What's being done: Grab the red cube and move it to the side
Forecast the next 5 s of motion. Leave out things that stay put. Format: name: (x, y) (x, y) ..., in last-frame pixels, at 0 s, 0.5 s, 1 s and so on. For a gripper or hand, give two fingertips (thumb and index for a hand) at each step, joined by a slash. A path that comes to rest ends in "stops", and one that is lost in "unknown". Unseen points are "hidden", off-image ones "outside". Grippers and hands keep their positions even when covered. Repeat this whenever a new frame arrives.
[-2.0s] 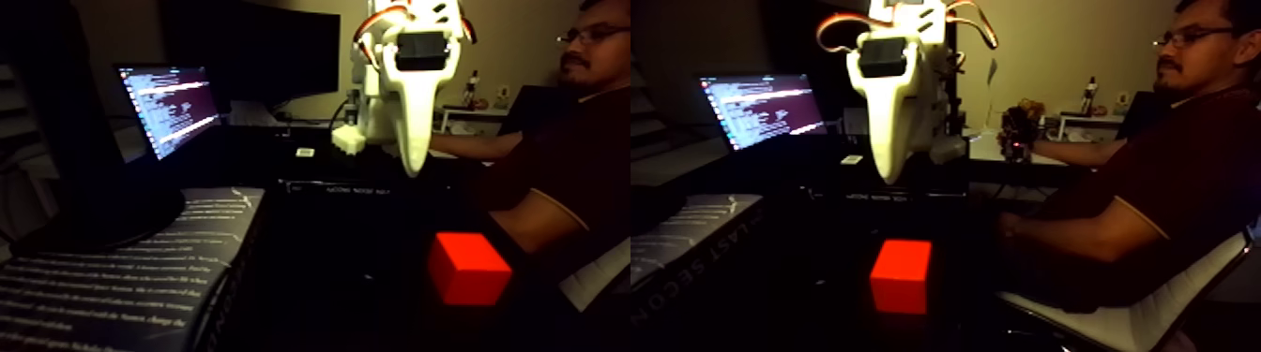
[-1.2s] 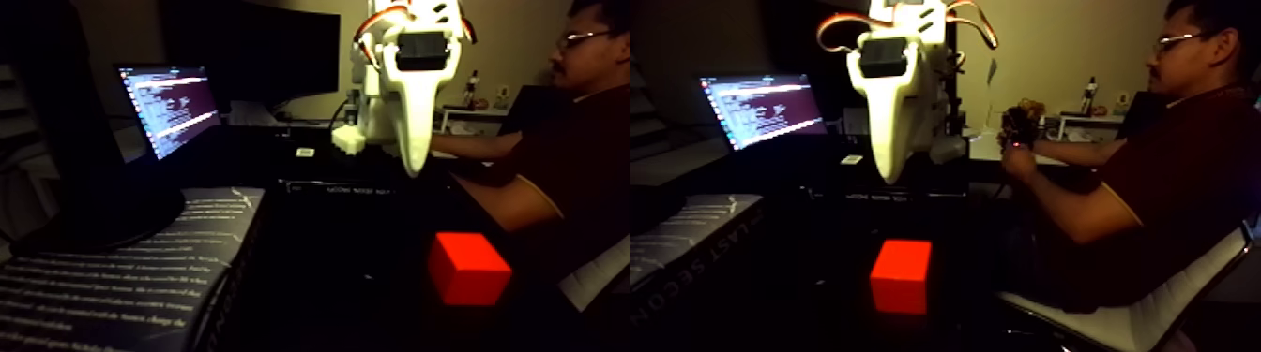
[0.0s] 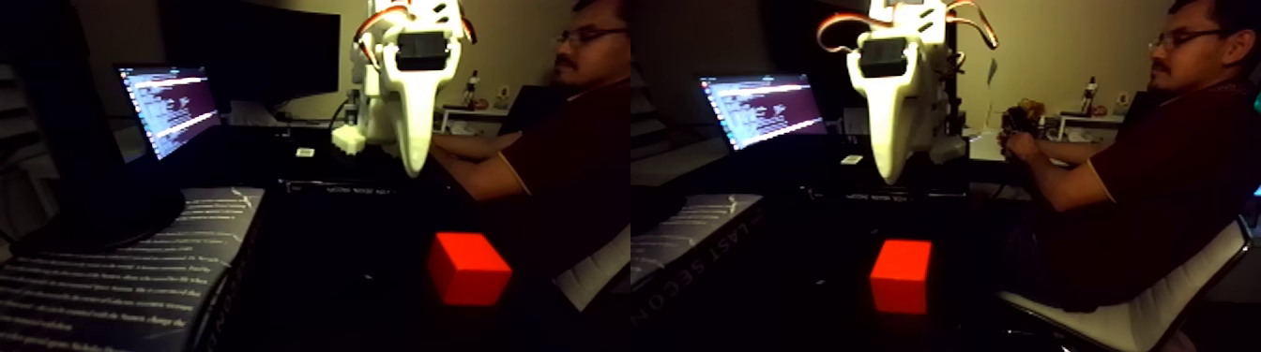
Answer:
white gripper: (414, 175)/(410, 169) (414, 175)/(410, 169) (414, 175)/(410, 169) (414, 175)/(410, 169) (414, 175)/(410, 169) (414, 175)/(410, 169) (414, 177)/(410, 171) (414, 178)/(410, 172) (413, 173)/(409, 168) (412, 159)/(406, 155) (406, 142)/(398, 140)

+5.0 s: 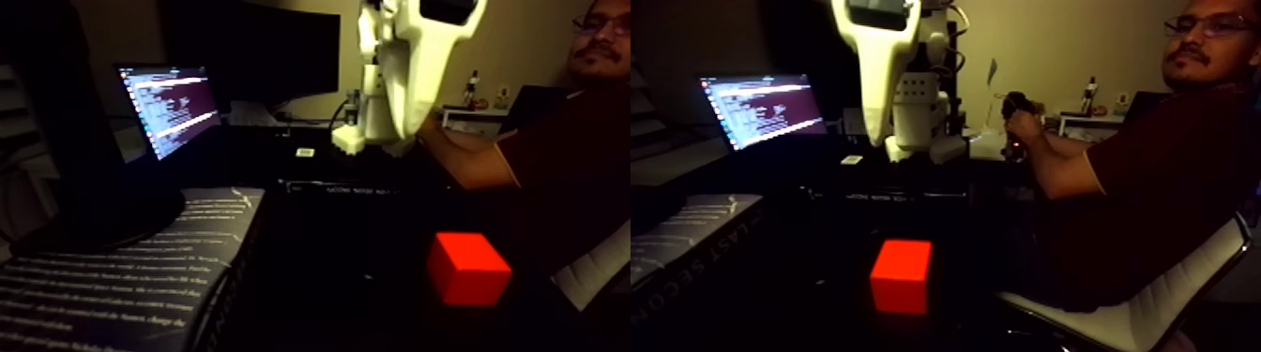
white gripper: (406, 142)/(398, 140) (406, 149)/(398, 147) (405, 156)/(397, 154) (400, 160)/(392, 157) (395, 163)/(387, 160) (390, 168)/(383, 164) (384, 175)/(378, 171) (413, 177)/(402, 174) (442, 180)/(426, 176) (479, 188)/(434, 175) (523, 200)/(431, 171)

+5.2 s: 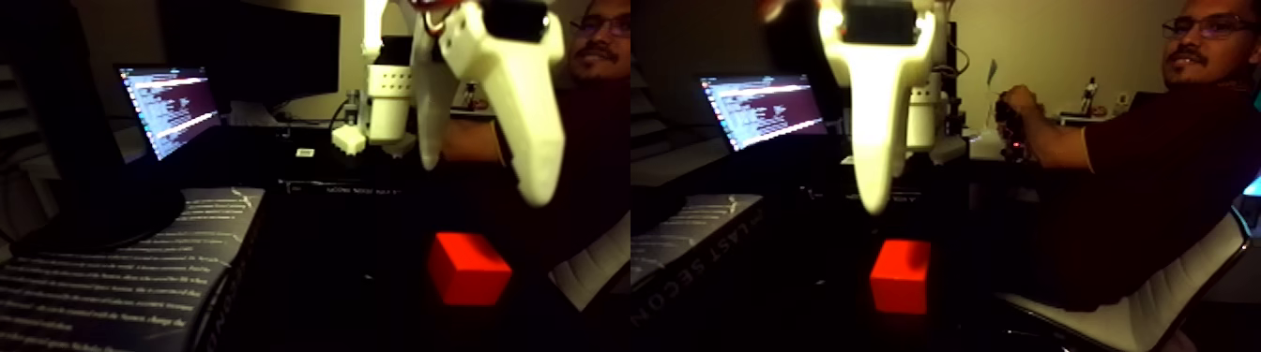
red cube: (469, 267) (469, 267) (469, 267) (469, 267) (469, 267) (469, 267) (469, 267) (469, 267) (469, 267) (468, 234) (467, 201)
white gripper: (540, 205)/(429, 169) (516, 260)/(426, 196) (518, 289)/(429, 214) (556, 298)/(446, 220) (547, 319)/(445, 231) (530, 333)/(438, 239) (538, 338)/(443, 242) (537, 338)/(443, 242) (526, 334)/(443, 242) (511, 280)/(446, 211) (496, 225)/(448, 180)

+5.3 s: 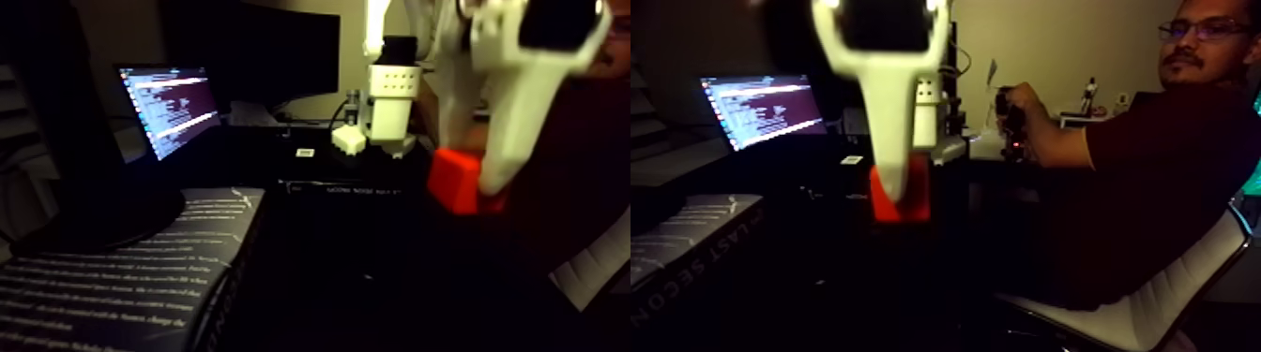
red cube: (467, 181) (364, 146) (283, 142) (236, 171) (195, 181) (209, 197) stops
white gripper: (487, 193)/(449, 161) (366, 153)/(362, 136) (272, 147)/(294, 134) (215, 179)/(254, 157) (158, 183)/(213, 167) (181, 208)/(227, 183) (181, 208)/(227, 183) (185, 224)/(231, 195) (183, 240)/(236, 203) (221, 163)/(252, 136) (402, 114)/(374, 110)

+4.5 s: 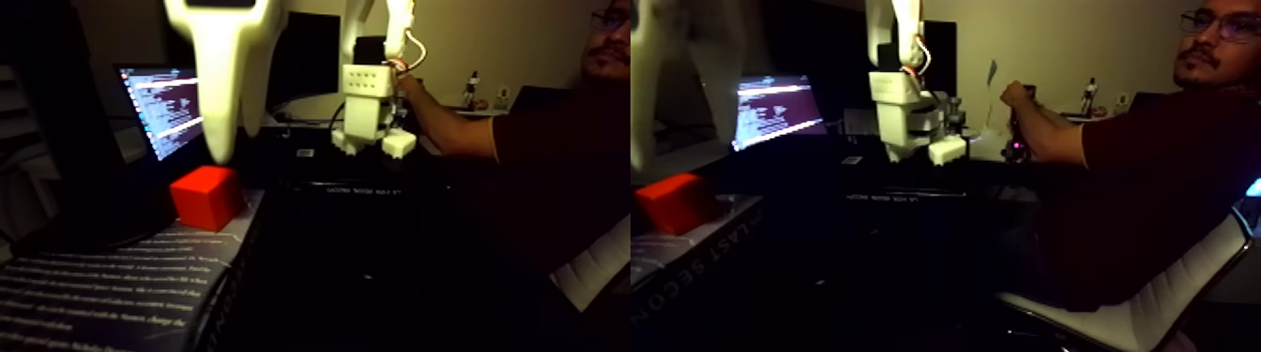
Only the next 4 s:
white gripper: (221, 163)/(252, 136) (402, 114)/(374, 110) (414, 181)/(410, 173) stops
hand on the left: (1013, 88)/(1001, 96) (1021, 100)/(1007, 104) (1017, 126)/(1003, 130) (1017, 132)/(1003, 134) (1015, 132)/(1001, 134) (959, 151)/(945, 157) (945, 149)/(931, 155) stops

